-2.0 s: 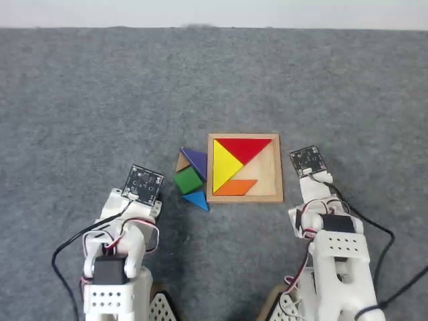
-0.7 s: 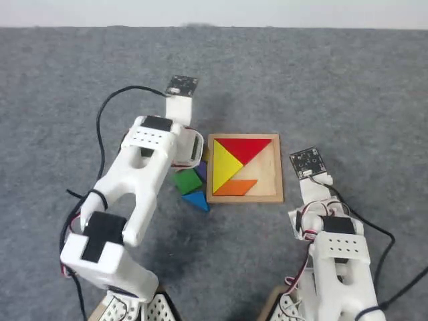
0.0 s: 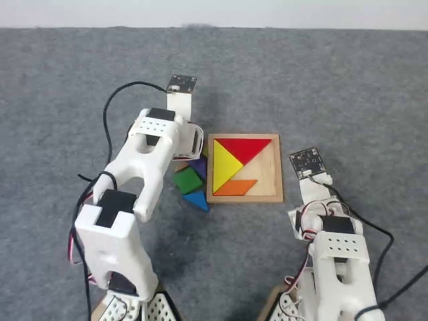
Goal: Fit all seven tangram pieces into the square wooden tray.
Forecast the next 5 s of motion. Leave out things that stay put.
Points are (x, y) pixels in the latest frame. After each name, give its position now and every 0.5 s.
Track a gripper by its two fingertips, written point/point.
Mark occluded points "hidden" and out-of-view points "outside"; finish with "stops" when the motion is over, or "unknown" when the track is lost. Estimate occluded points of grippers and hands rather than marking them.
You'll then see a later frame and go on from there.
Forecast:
purple triangle: (197, 162) (195, 165) (196, 169) (187, 166) hidden hidden hidden hidden hidden (191, 142) (195, 139)
green square: (188, 181) (187, 181) (187, 182) (178, 184) (173, 185) stops
left gripper: (173, 158)/(197, 160) (175, 159)/(194, 160) (181, 161)/(198, 166) (177, 158)/(192, 164) (176, 157)/(190, 164) (169, 153)/(183, 161) (146, 142)/(160, 148) (146, 144)/(163, 150) (157, 151)/(176, 159) (166, 155)/(185, 165) (167, 150)/(185, 159)

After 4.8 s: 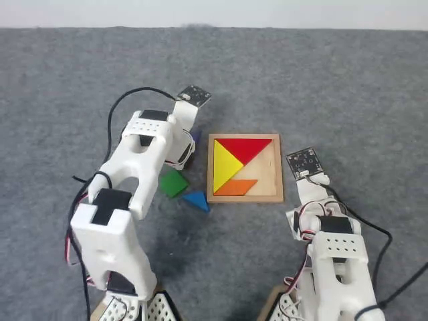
purple triangle: (192, 140) (199, 138) (200, 136) (202, 134) (204, 130) stops
left gripper: (169, 155)/(187, 165) (163, 141)/(181, 150) (170, 146)/(191, 153) (171, 142)/(191, 146) (173, 143)/(191, 144) (173, 142)/(190, 144) (171, 143)/(188, 147) (167, 139)/(185, 144) (168, 144)/(186, 150) (169, 146)/(187, 153) (170, 142)/(188, 149)

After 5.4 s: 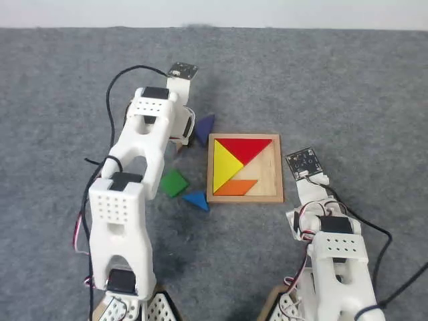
small tan triangle: (179, 143) hidden (180, 132) (148, 167) hidden (114, 229) (114, 229) (114, 229) (114, 229) (114, 229) hidden
left gripper: (171, 139)/(188, 145) (171, 137)/(185, 143) (171, 126)/(187, 129) (173, 141)/(187, 144) (133, 150)/(144, 154) (86, 188)/(98, 195) (87, 236)/(99, 250) (96, 234)/(108, 247) (104, 231)/(117, 244) (105, 228)/(121, 243) (103, 225)/(121, 241)

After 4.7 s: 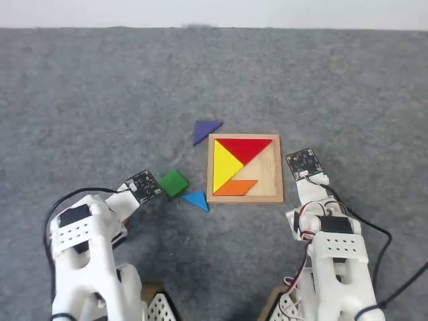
small tan triangle: (114, 229) hidden (103, 227) hidden hidden (93, 226) (93, 227) (94, 231) (93, 225) (93, 218) (93, 214)
left gripper: (105, 227)/(122, 242) (102, 223)/(120, 240) (94, 219)/(112, 234) (77, 196)/(92, 209) (77, 209)/(93, 223) (77, 219)/(94, 234) (75, 222)/(93, 238) (71, 228)/(88, 243) (71, 223)/(88, 237) (71, 217)/(87, 232) (72, 211)/(89, 225)

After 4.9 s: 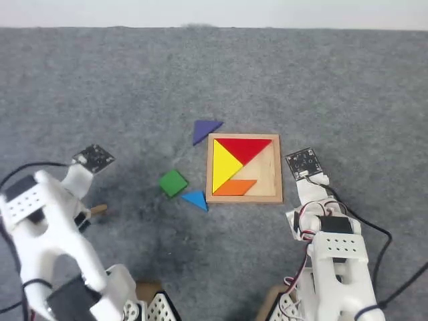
small tan triangle: (93, 213) (93, 221) (93, 224) hidden (76, 219) (74, 218) (74, 218) hidden hidden hidden hidden
left gripper: (71, 213)/(87, 227) (79, 205)/(96, 220) (84, 213)/(101, 227) (76, 208)/(90, 219) (65, 211)/(79, 224) (61, 209)/(76, 223) (60, 211)/(76, 224) (60, 214)/(75, 226) (61, 217)/(75, 228) (66, 202)/(78, 212) (127, 167)/(138, 176)

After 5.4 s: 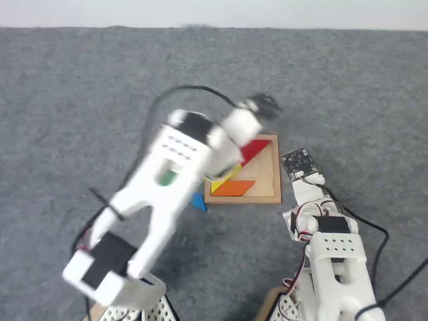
left gripper: (211, 162)/(220, 173) (227, 167)/(234, 178) (239, 169)/(245, 181) (237, 167)/(245, 179) (227, 157)/(237, 169) (130, 140)/(148, 145) (149, 178)/(168, 188) (159, 176)/(178, 187) (158, 181)/(176, 193) (157, 185)/(175, 199) (154, 183)/(168, 194)
right gripper: (299, 204)/(306, 202) (300, 204)/(306, 202) (302, 204)/(309, 202) (311, 204)/(318, 203) stops

